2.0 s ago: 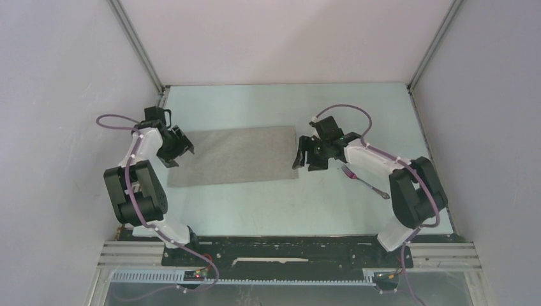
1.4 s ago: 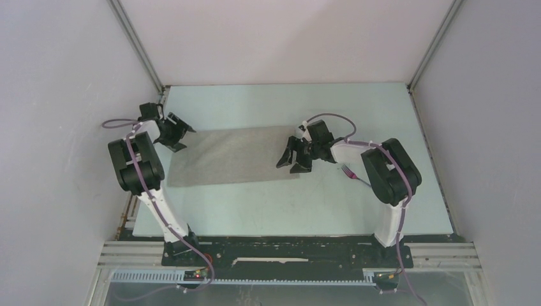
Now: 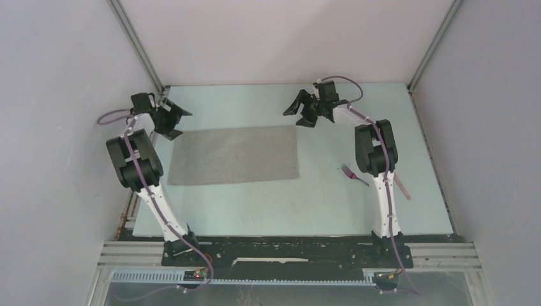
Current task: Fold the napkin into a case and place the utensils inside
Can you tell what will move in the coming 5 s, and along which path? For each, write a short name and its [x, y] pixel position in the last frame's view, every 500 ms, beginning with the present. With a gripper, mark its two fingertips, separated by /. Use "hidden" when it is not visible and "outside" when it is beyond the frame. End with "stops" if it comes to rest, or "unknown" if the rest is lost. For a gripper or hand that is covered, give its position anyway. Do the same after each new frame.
robot's left gripper: [183, 131]/[191, 114] [234, 127]/[243, 112] [213, 132]/[222, 116] [185, 131]/[192, 114] [184, 137]/[190, 120] [181, 139]/[189, 122] [170, 165]/[183, 147] [165, 187]/[180, 170] [179, 173]/[192, 156] [174, 181]/[186, 163] [169, 185]/[182, 167]
robot's right gripper: [284, 114]/[295, 123] [265, 119]/[274, 127] [284, 119]/[293, 129] [245, 112]/[255, 120] [248, 117]/[257, 128] [284, 116]/[294, 127] [257, 141]/[270, 147] [263, 165]/[277, 171] [269, 162]/[283, 168] [273, 157]/[287, 164] [280, 166]/[295, 173]

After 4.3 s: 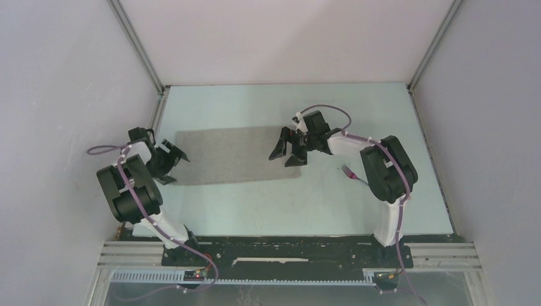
gray cloth napkin: [236, 156] [236, 156] [231, 160] [231, 160] [231, 160] [231, 160] [234, 161] [254, 167] [260, 169] stops
robot's left gripper: [175, 180]/[187, 162] [172, 183]/[184, 164] [163, 177]/[178, 159] [183, 153]/[202, 140] [189, 147]/[208, 136] [190, 147]/[209, 135] [191, 147]/[210, 136] [193, 146]/[211, 136] [186, 178]/[205, 167] [184, 194]/[193, 190] [190, 195]/[195, 193]
robot's right gripper: [271, 157]/[285, 164] [278, 163]/[292, 171] [288, 170]/[305, 176] [287, 177]/[300, 182] [292, 178]/[301, 182] [290, 178]/[296, 181] [295, 178]/[295, 178] [320, 191]/[320, 191] [309, 183]/[328, 186] [316, 178]/[333, 183] [315, 179]/[331, 184]

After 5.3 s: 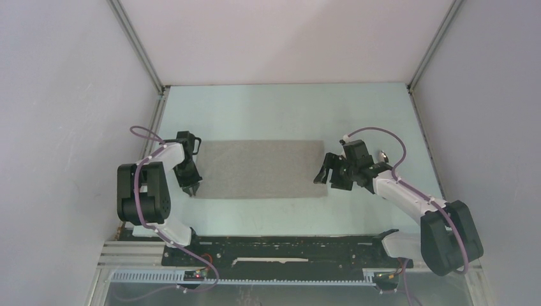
gray cloth napkin: [260, 169] [257, 170] [255, 171] [255, 171] [254, 171] [254, 171] [254, 171] [252, 171] stops
robot's left gripper: [191, 194]/[193, 194] [189, 193]/[189, 193] [187, 195]/[187, 195] [185, 195]/[186, 195] [172, 186]/[183, 181] [176, 176]/[187, 171] [175, 173]/[187, 167] stops
robot's right gripper: [316, 181]/[331, 185] [315, 181]/[331, 185] [309, 183]/[326, 189] [308, 184]/[326, 191] [306, 171]/[324, 173] [306, 173]/[323, 174] [309, 173]/[317, 173] [320, 170]/[320, 170] [330, 163]/[330, 163] [263, 167]/[263, 167] [233, 170]/[233, 170]

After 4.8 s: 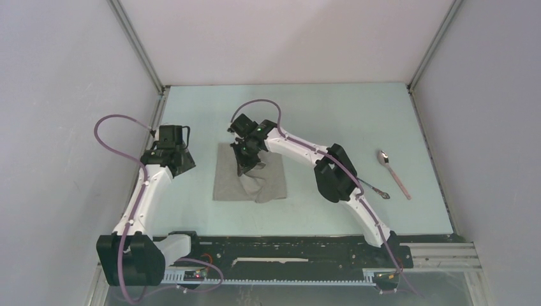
robot's left gripper: [175, 172]/[187, 166] [175, 172]/[187, 166] [175, 172]/[187, 165] [180, 172]/[196, 165] [198, 172]/[214, 163] [218, 183]/[230, 172] [217, 175]/[231, 165] [242, 142]/[261, 145] [260, 150]/[269, 155] [260, 156]/[267, 159] [261, 156]/[262, 157]
robot's right gripper: [241, 173]/[241, 173] [233, 169]/[233, 169] [231, 168]/[231, 168] [217, 162]/[231, 162] [219, 149]/[236, 150] [215, 146]/[228, 152] [269, 165]/[284, 171] [272, 184]/[286, 190] [269, 186]/[280, 192] stops

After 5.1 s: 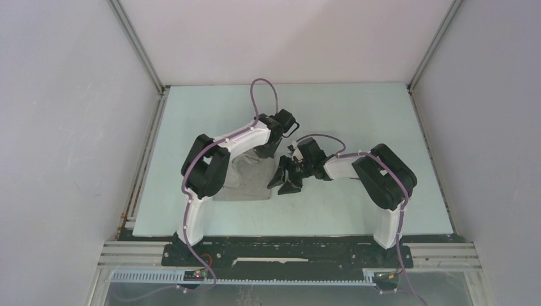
gray cloth napkin: [245, 169] [243, 167] [241, 167] [241, 167] [240, 167] [239, 167] [242, 167] [271, 160] [287, 149] [288, 146] [286, 150]
robot's left gripper: [260, 155]/[260, 155] [202, 138]/[213, 140] [219, 165]/[236, 167] [228, 170]/[243, 174] [193, 180]/[207, 178] [182, 181]/[195, 170] [185, 179]/[198, 168] [199, 173]/[211, 163] [227, 170]/[240, 160] [245, 141]/[258, 133] [260, 150]/[267, 146]
robot's right gripper: [268, 187]/[277, 193] [265, 189]/[275, 195] [265, 189]/[275, 194] [265, 189]/[276, 194] [265, 190]/[275, 195] [261, 191]/[271, 196] [269, 193]/[269, 193] [311, 170]/[311, 170] [321, 127]/[338, 118] [312, 148]/[326, 155] [314, 158]/[319, 160]

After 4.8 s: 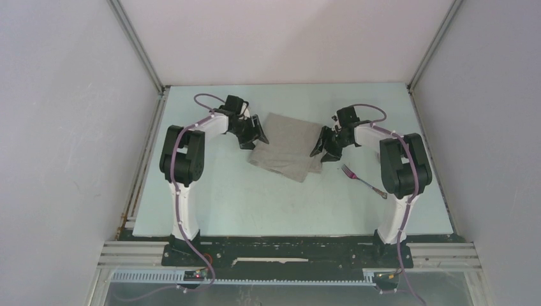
gray cloth napkin: [288, 146] [282, 160] [281, 172] stops
robot's left gripper: [257, 148]/[268, 143] [257, 169]/[260, 166] [240, 191]/[252, 183] [242, 199]/[253, 192] [245, 201]/[251, 197] [246, 201]/[250, 199] [246, 201]/[250, 199] [244, 203]/[248, 200] [238, 205]/[250, 198] [242, 205]/[252, 198] [244, 204]/[253, 199]
robot's right gripper: [311, 155]/[321, 160] [308, 168]/[310, 168] [312, 179]/[330, 182] [302, 190]/[315, 201] [304, 198]/[312, 207] [305, 202]/[313, 211] [306, 197]/[314, 206] [305, 202]/[312, 209] [308, 203]/[308, 203] [308, 196]/[308, 196] [308, 197]/[308, 197]

